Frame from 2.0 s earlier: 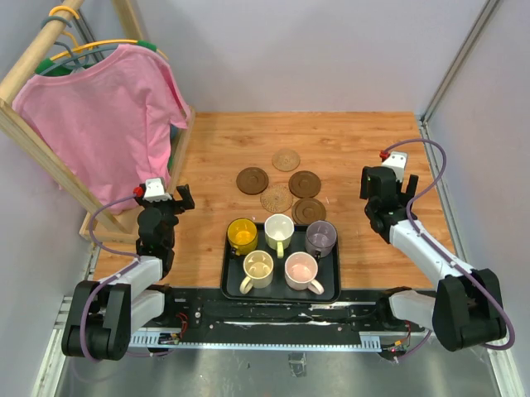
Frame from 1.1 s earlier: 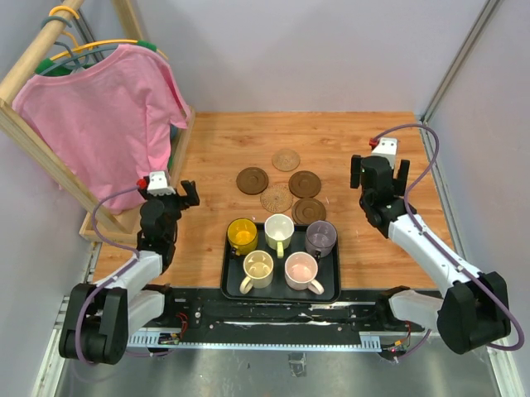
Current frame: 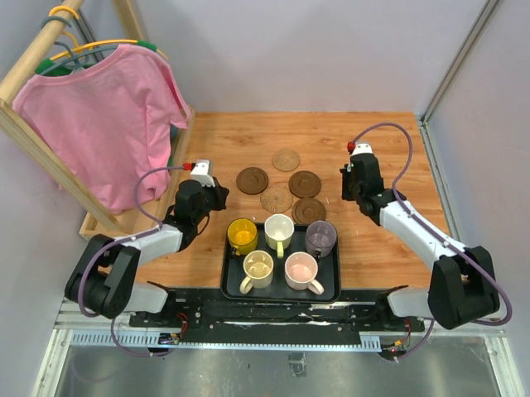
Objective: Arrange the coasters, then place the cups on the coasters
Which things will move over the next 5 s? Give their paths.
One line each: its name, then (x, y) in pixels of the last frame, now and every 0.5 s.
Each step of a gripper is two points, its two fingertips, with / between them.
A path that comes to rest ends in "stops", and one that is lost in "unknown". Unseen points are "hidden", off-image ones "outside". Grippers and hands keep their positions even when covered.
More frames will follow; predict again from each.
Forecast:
dark brown wooden coaster: (253, 180) (253, 180) (253, 180) (253, 180) (251, 181) (244, 184) (241, 184) (239, 184) hidden (239, 184) (239, 184)
dark brown wooden coaster: (309, 212) (309, 212) (309, 212) (315, 209) (336, 197) (339, 185) stops
robot's left gripper: (228, 189)/(228, 189) (252, 186)/(252, 186) (255, 181)/(255, 181) (255, 188)/(255, 188) (245, 186)/(245, 186) (233, 185)/(233, 185) (226, 181)/(227, 181) (244, 172)/(244, 172) (274, 195)/(274, 195) (280, 204)/(280, 204) (279, 198)/(279, 198)
robot's right gripper: (346, 187)/(347, 187) (321, 204)/(321, 204) (300, 206)/(301, 206) (317, 207)/(318, 207) (341, 192)/(342, 192) (341, 181)/(342, 181) (345, 168)/(345, 168) (336, 160)/(336, 160) (312, 176)/(312, 176) (299, 175)/(299, 175) (299, 184)/(299, 184)

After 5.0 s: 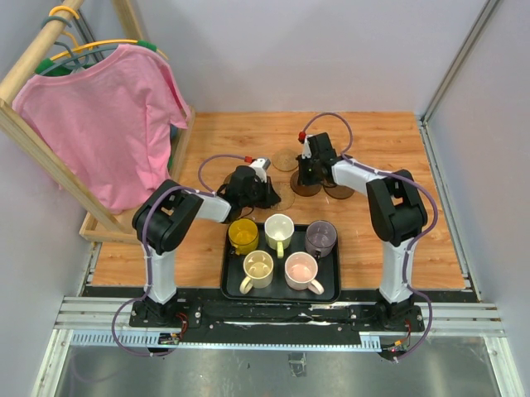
light woven coaster: (279, 197) (274, 193) (270, 190) (268, 187) stops
light woven coaster: (286, 160) (286, 160) (286, 160) (286, 160) (286, 160) (286, 160) (297, 157) (308, 155) (334, 165) (364, 179) (373, 190)
robot's left gripper: (279, 199)/(279, 199) (270, 191)/(270, 191) (268, 193)/(268, 193) (266, 189)/(266, 189) (267, 182)/(267, 182) (264, 177)/(264, 177) (258, 180)/(258, 180) (262, 181)/(262, 181) (263, 185)/(263, 185) (259, 187)/(259, 187) (243, 180)/(243, 180)
robot's right gripper: (299, 184)/(299, 184) (301, 186)/(301, 186) (298, 189)/(298, 189) (297, 191)/(297, 191) (292, 196)/(293, 196) (288, 160)/(288, 160) (287, 164)/(287, 164) (304, 162)/(304, 162) (340, 165)/(341, 165) (364, 181)/(365, 181) (374, 200)/(375, 200)

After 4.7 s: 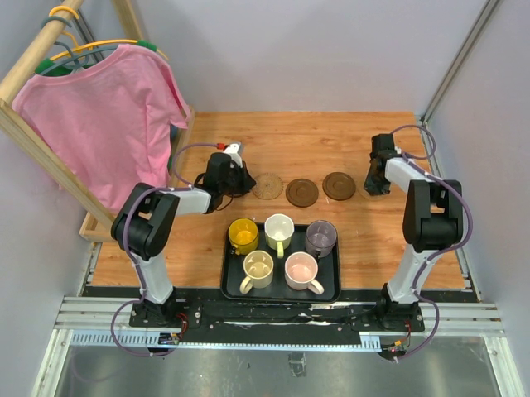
dark brown wooden coaster: (237, 184) (237, 184) (237, 184) (236, 184) (229, 183) (224, 183) stops
robot's left gripper: (255, 182)/(255, 182) (233, 181)/(233, 181) (234, 180)/(234, 180) (235, 184)/(235, 184) (222, 181)/(222, 181) (224, 182)/(224, 182) (225, 182)/(225, 182) (227, 180)/(227, 180) (229, 170)/(229, 170) (236, 180)/(236, 180) (233, 178)/(233, 178)
robot's right gripper: (372, 194)/(373, 194) (369, 200)/(370, 200) (355, 188)/(357, 188) (305, 173)/(306, 173) (277, 180)/(277, 180) (266, 187)/(266, 187) (260, 185)/(260, 185) (262, 181)/(263, 181) (273, 173)/(274, 172) (299, 191)/(300, 190) (305, 191)/(306, 191)

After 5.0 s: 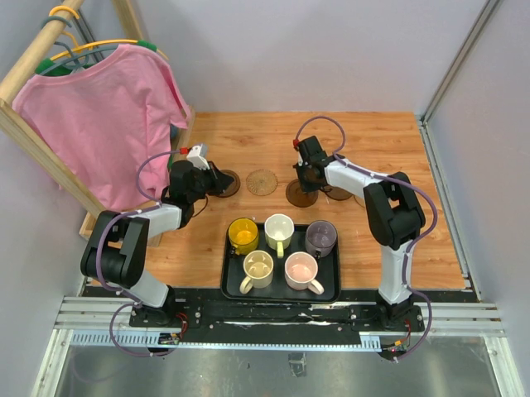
robot's left gripper: (233, 178)/(233, 178) (233, 179)/(233, 179) (230, 179)/(230, 179) (229, 177)/(229, 177) (220, 173)/(221, 172) (211, 170)/(212, 170) (210, 171)/(217, 170) (213, 176)/(226, 173) stops
robot's right gripper: (305, 191)/(305, 191) (301, 186)/(302, 186) (297, 182)/(297, 182) (296, 182)/(297, 182) (302, 182)/(302, 182) (314, 162)/(315, 162) (336, 180)/(339, 180) (340, 187)/(342, 187) (335, 183)/(336, 183) stops

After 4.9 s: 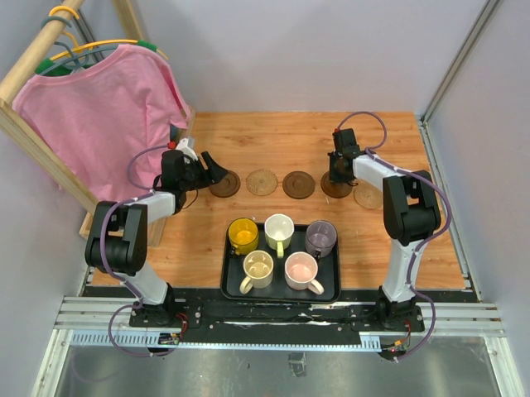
robot's left gripper: (213, 175)/(227, 171) (213, 172)/(226, 168) (212, 168)/(226, 165) (213, 174)/(226, 171) (213, 175)/(225, 172) (214, 177)/(225, 175) (220, 174)/(222, 173) (226, 179)/(226, 179) (227, 176)/(227, 176) (226, 171)/(226, 171) (224, 182)/(224, 182)
robot's right gripper: (332, 182)/(333, 182) (336, 188)/(337, 188) (359, 179)/(360, 179) (368, 196)/(369, 196) (371, 188)/(372, 188) (372, 188)/(372, 188) (374, 176)/(374, 176) (356, 175)/(356, 175) (348, 177)/(348, 177) (347, 179)/(347, 179) (347, 184)/(348, 184)

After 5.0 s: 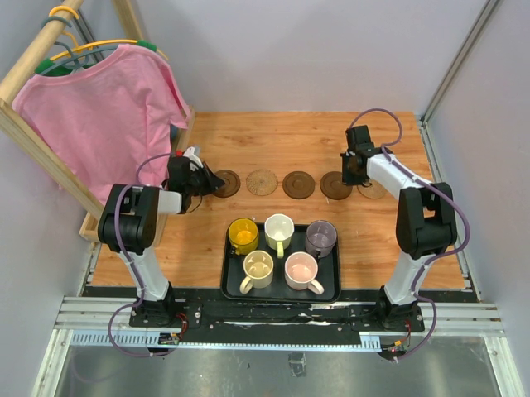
robot's left gripper: (223, 182)/(223, 182) (221, 179)/(221, 179) (222, 180)/(222, 180) (221, 178)/(221, 178) (224, 176)/(225, 176) (220, 163)/(225, 162) (207, 154)/(219, 153) (201, 157)/(216, 157) (200, 172)/(216, 171) (203, 178)/(220, 178) (204, 180)/(220, 179)
robot's right gripper: (347, 184)/(348, 184) (349, 181)/(350, 181) (351, 181)/(351, 181) (351, 181)/(351, 181) (352, 179)/(352, 179) (352, 171)/(371, 172) (353, 162)/(384, 166) (358, 169)/(384, 175) (351, 212)/(373, 215) (328, 237)/(350, 238) (318, 241)/(342, 240)

